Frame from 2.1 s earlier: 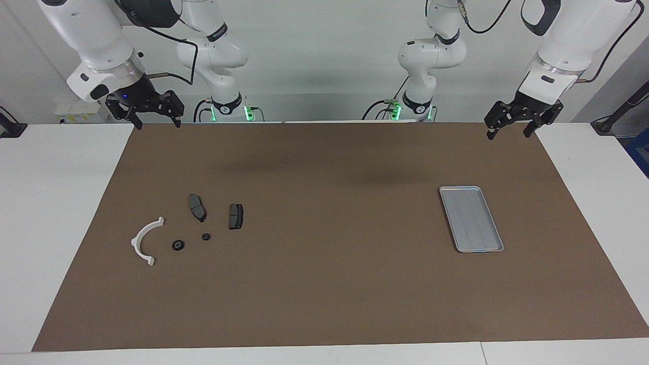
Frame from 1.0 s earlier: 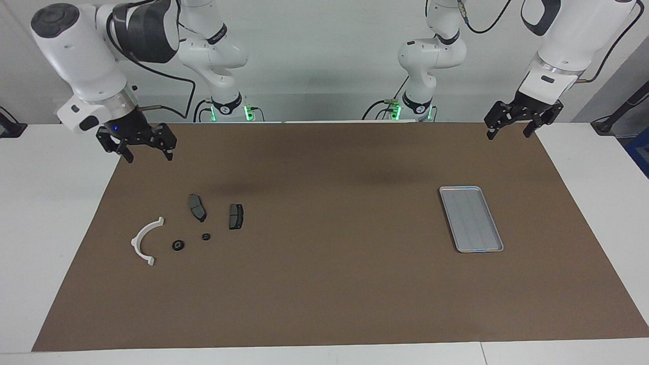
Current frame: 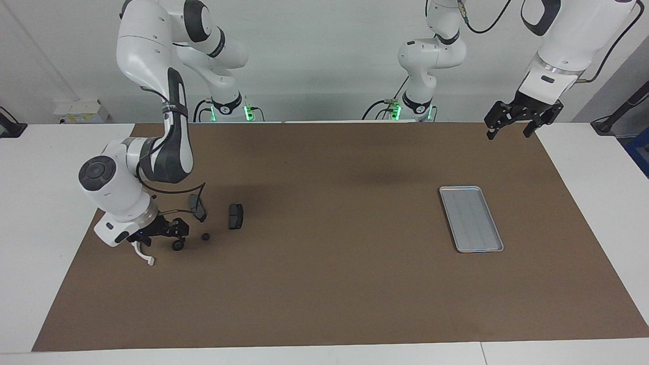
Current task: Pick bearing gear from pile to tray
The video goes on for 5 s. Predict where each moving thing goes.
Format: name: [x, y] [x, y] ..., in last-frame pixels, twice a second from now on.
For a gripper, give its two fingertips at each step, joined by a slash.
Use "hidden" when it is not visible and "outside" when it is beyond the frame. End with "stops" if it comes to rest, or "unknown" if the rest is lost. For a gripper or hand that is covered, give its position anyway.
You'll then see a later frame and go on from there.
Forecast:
larger black bearing gear: [177, 244] [177, 244] [177, 244] [177, 244] [177, 244] [177, 244] [177, 245] [165, 227] [237, 208] [311, 189] [330, 202]
robot's right gripper: [150, 243]/[182, 240] [155, 244]/[184, 241] [158, 245]/[185, 241] [159, 245]/[186, 242] [161, 247]/[188, 243] [169, 248]/[183, 246] [170, 248]/[181, 246] [158, 230]/[170, 228] [245, 201]/[257, 201] [307, 188]/[319, 188] [326, 204]/[337, 204]

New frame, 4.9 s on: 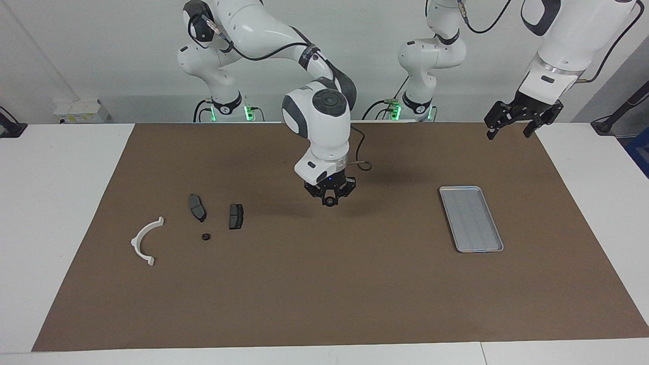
larger black bearing gear: [330, 201] [331, 211] [330, 215] [330, 215] [330, 215] [330, 215] [330, 215] [330, 215] [329, 215] [333, 213] [362, 201]
robot's left gripper: [492, 137]/[526, 135] [492, 137]/[526, 135] [491, 137]/[524, 135] [489, 140]/[521, 136] [409, 163]/[440, 157] [323, 205]/[351, 196] [317, 221]/[343, 213] [317, 222]/[342, 213] [319, 221]/[339, 214] [325, 219]/[334, 216] [360, 204]/[370, 200]
robot's right gripper: [324, 203]/[335, 203] [327, 214]/[337, 214] [325, 217]/[335, 217] [304, 214]/[333, 215] [200, 228]/[236, 223] [180, 234]/[213, 226] [191, 237]/[221, 229] [190, 240]/[219, 232] [191, 239]/[218, 231] [197, 238]/[216, 232] [200, 230]/[207, 228]

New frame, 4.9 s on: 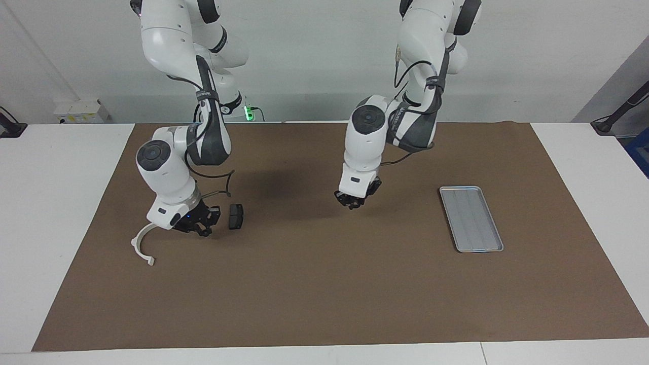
larger black bearing gear: [353, 204] [418, 185] [451, 192] [467, 198] [459, 201] stops
smaller black bearing gear: [204, 233] [220, 197] [291, 198] [332, 205] [334, 213] stops
robot's left gripper: [352, 207]/[361, 203] [418, 188]/[428, 186] [470, 193]/[480, 192] [462, 202]/[471, 201] [457, 204]/[466, 203] [455, 206]/[465, 205] [452, 206]/[469, 204] [373, 204]/[391, 198] [319, 211]/[337, 204] [326, 217]/[341, 211] [327, 218]/[340, 212]
robot's right gripper: [202, 234]/[209, 231] [217, 195]/[226, 194] [325, 180]/[333, 180] [331, 208]/[338, 208] [331, 215]/[337, 214] [323, 214]/[337, 214] [283, 197]/[317, 196] [190, 215]/[227, 208] [132, 168]/[172, 161] [140, 146]/[178, 140] [148, 141]/[183, 136]

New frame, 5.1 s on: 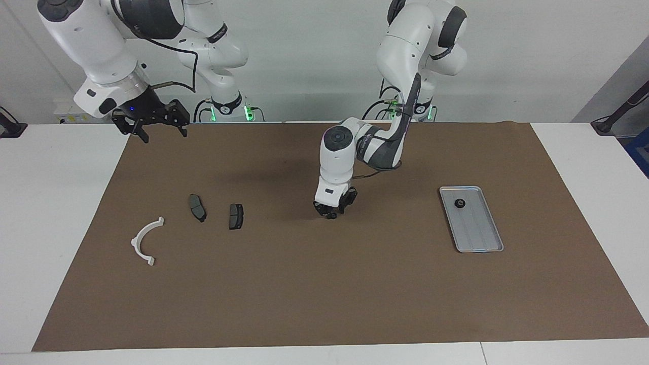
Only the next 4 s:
smaller black bearing gear: [333, 215] [347, 221] [427, 226] [465, 230] [478, 232] stops
robot's left gripper: [327, 218]/[340, 212] [344, 223]/[349, 220] [426, 229]/[433, 227] [487, 234]/[493, 233] [474, 233]/[480, 231] [471, 232]/[486, 228] [491, 201]/[518, 195] [494, 157]/[525, 151] [495, 151]/[525, 146]
robot's right gripper: [148, 140]/[184, 134] [149, 138]/[185, 133] [140, 136]/[176, 135] [137, 135]/[174, 135] [135, 139]/[172, 139] stops

